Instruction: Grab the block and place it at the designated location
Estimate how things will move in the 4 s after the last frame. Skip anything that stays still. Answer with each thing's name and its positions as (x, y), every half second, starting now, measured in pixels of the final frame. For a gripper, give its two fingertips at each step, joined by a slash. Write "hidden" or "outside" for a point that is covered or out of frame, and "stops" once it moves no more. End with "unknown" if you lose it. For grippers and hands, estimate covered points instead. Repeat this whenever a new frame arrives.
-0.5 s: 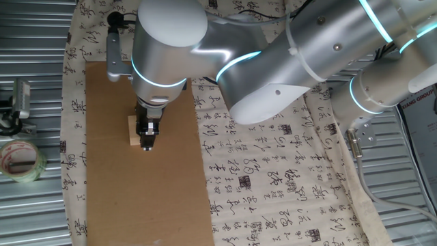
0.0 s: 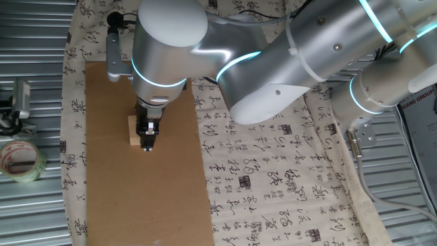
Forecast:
gripper: (144, 143)/(142, 115) (145, 145)/(142, 111) (146, 143)/(143, 108) (148, 141)/(145, 105) (151, 140)/(148, 103) (151, 137)/(146, 108) (154, 135)/(147, 109) (155, 134)/(148, 112) (155, 133)/(149, 116)

